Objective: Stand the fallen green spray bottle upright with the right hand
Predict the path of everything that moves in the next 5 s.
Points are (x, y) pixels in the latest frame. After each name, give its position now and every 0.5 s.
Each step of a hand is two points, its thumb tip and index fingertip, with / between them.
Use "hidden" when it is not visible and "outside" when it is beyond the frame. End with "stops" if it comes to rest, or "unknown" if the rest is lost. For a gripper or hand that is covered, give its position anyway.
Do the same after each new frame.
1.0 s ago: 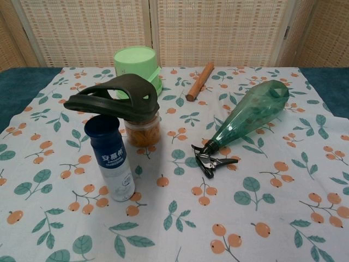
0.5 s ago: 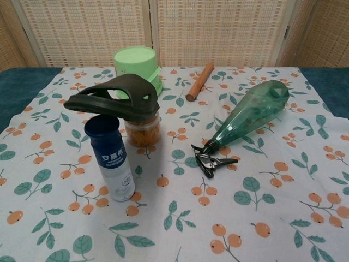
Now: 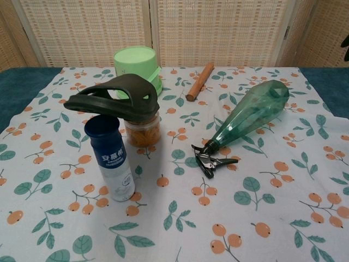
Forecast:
green spray bottle: (246, 122) (246, 122) (246, 122) (246, 122) (246, 122) (246, 122) (247, 122) (246, 117) (242, 103) (238, 85) (242, 67)
silver five-fingered robot hand: outside (288, 130)/(261, 104) (273, 133)/(241, 110) (250, 136)/(213, 112) (236, 142)/(200, 119) (233, 147)/(207, 128) (232, 148)/(218, 131) (230, 139)/(221, 120) (229, 116)/(221, 94) (234, 94)/(238, 66) (237, 69)/(240, 44)

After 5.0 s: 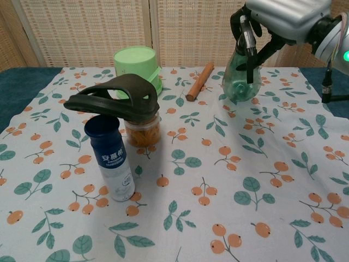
green spray bottle: (242, 67) (242, 53) (254, 55) (250, 66) (249, 71) (251, 74) stops
silver five-fingered robot hand: (237, 69)/(240, 44) (238, 35)/(248, 14) (250, 13)/(263, 0) (248, 25)/(263, 6) (246, 37)/(261, 15) (250, 40)/(264, 18) (246, 44)/(263, 20) (248, 51)/(265, 19) (257, 62)/(271, 21) (282, 73)/(287, 28) outside

